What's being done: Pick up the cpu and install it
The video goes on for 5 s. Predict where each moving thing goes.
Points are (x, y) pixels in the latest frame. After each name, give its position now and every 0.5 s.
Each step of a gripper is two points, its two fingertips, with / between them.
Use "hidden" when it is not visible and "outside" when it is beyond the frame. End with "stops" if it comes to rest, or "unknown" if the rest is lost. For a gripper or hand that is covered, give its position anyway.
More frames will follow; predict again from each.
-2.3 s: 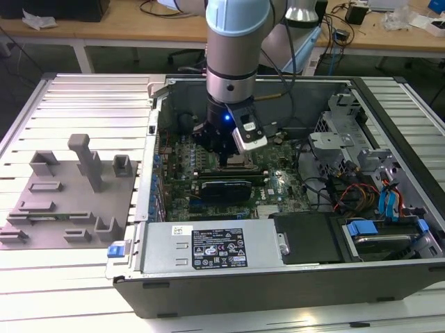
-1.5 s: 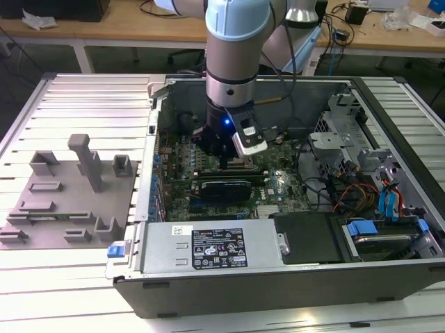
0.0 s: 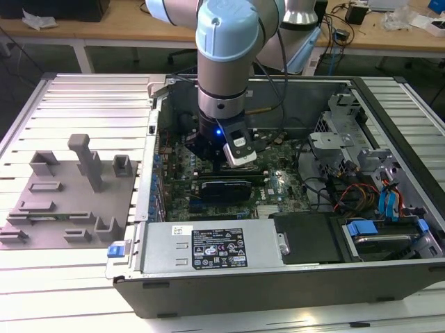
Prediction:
gripper: (218, 170)/(217, 170) (218, 169)/(217, 169) (218, 166)/(217, 166) (218, 165)/(218, 165) (218, 165)/(218, 165) (219, 165)/(218, 165) (219, 166)/(219, 166) (221, 166)/(221, 166) (224, 166)/(223, 165) stops

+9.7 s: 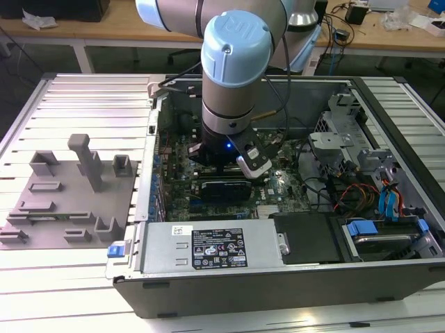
gripper: (220, 170)/(220, 170) (220, 170)/(220, 170) (218, 170)/(218, 170) (218, 169)/(218, 169) (216, 168)/(216, 168) (216, 169)/(216, 169) (216, 169)/(216, 169) (216, 166)/(216, 166) (217, 160)/(217, 160) (219, 165)/(218, 165) (230, 163)/(229, 163)

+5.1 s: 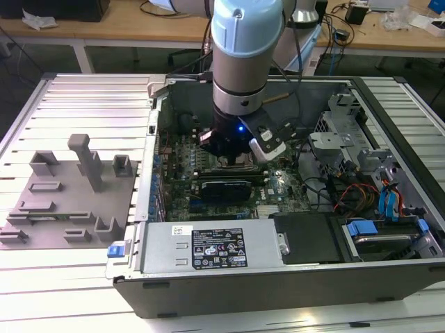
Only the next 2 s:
gripper: (232, 162)/(231, 162) (234, 157)/(234, 157) (237, 153)/(237, 153) stops

